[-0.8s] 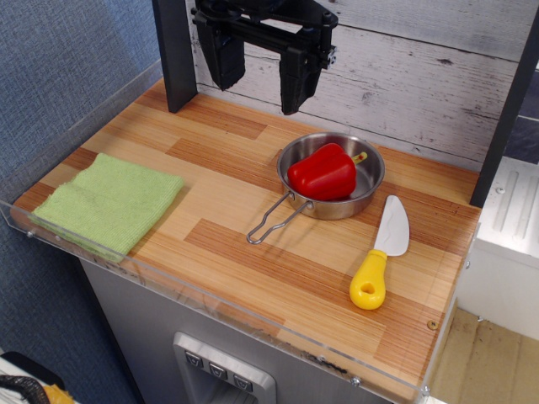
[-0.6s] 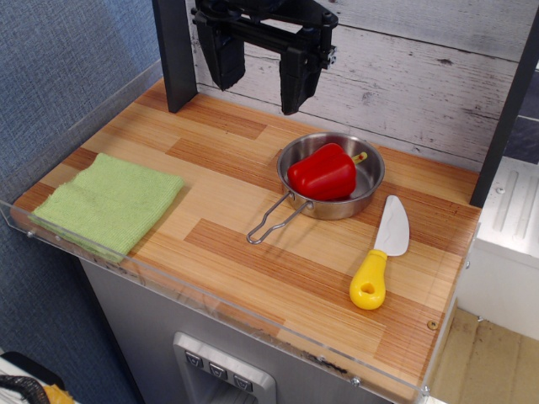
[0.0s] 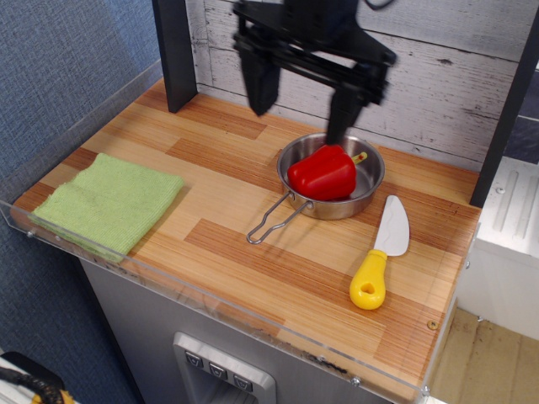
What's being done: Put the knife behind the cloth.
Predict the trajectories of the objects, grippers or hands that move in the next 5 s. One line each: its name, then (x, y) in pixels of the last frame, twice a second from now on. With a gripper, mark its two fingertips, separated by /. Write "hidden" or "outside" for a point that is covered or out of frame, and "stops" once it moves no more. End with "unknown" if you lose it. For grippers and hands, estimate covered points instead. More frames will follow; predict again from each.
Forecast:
toy knife with yellow handle: (382, 253) (382, 253) (382, 253) (382, 253) (379, 255) (366, 237) (330, 137) (231, 92) (204, 113) (190, 134) (180, 140)
black robot gripper: (260, 114)/(334, 145) (316, 174)/(386, 206) (346, 226)/(413, 259) (339, 264)/(401, 298) (331, 284)/(383, 318) (328, 270)/(366, 298) (291, 167)/(333, 187) (191, 120)/(227, 131) (167, 139)/(198, 148) (156, 157)/(186, 168) (144, 158)/(180, 171)

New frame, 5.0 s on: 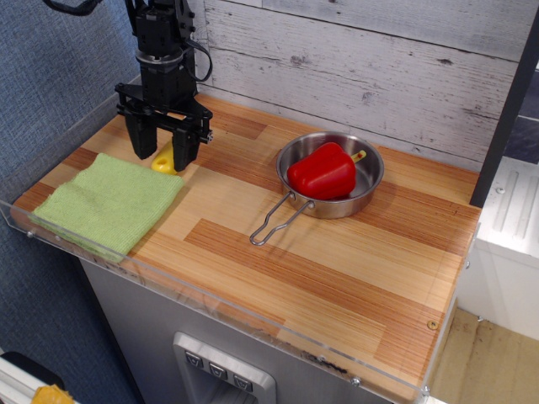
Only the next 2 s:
black robot gripper: (144, 158)/(180, 171) (140, 125)/(189, 138) (166, 48)/(230, 66) (194, 65)/(256, 84) (211, 75)/(272, 94)

